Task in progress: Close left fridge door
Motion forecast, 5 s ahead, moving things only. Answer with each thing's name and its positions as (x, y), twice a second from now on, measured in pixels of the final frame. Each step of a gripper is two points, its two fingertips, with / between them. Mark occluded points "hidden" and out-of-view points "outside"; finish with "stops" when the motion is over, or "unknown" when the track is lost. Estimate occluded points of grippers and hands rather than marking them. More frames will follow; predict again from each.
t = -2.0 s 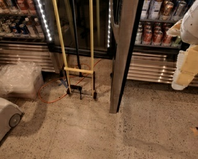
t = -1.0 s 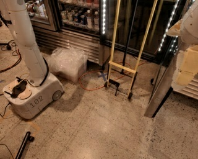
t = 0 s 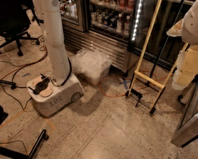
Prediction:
steel-framed glass fridge door: (190, 115) (191, 129) (191, 129) (191, 129) (191, 129) (191, 129) (191, 129) (191, 129) (191, 129) (186, 106) (177, 75)
gripper: (167, 33)/(177, 88) (167, 33)/(177, 87) (164, 32)/(173, 84) (154, 46)/(160, 91) (142, 54)/(148, 97) (134, 56)/(139, 98) (133, 54)/(137, 92) (133, 52)/(136, 86) (134, 48)/(135, 80) (135, 46)/(135, 75) (135, 46)/(135, 75)

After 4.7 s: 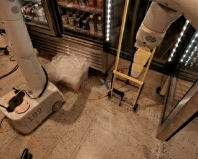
steel-framed glass fridge door: (181, 84) (175, 71) (166, 62) (156, 56) (146, 50) (148, 54) (141, 53) (133, 52) stops
gripper: (135, 46)/(135, 75) (135, 46)/(135, 75) (135, 46)/(135, 75) (136, 46)/(135, 75) (136, 46)/(136, 75) (135, 46)/(135, 75) (135, 46)/(135, 75) (135, 47)/(135, 76) (134, 48)/(135, 76) (134, 50)/(135, 76) (133, 52)/(134, 75)

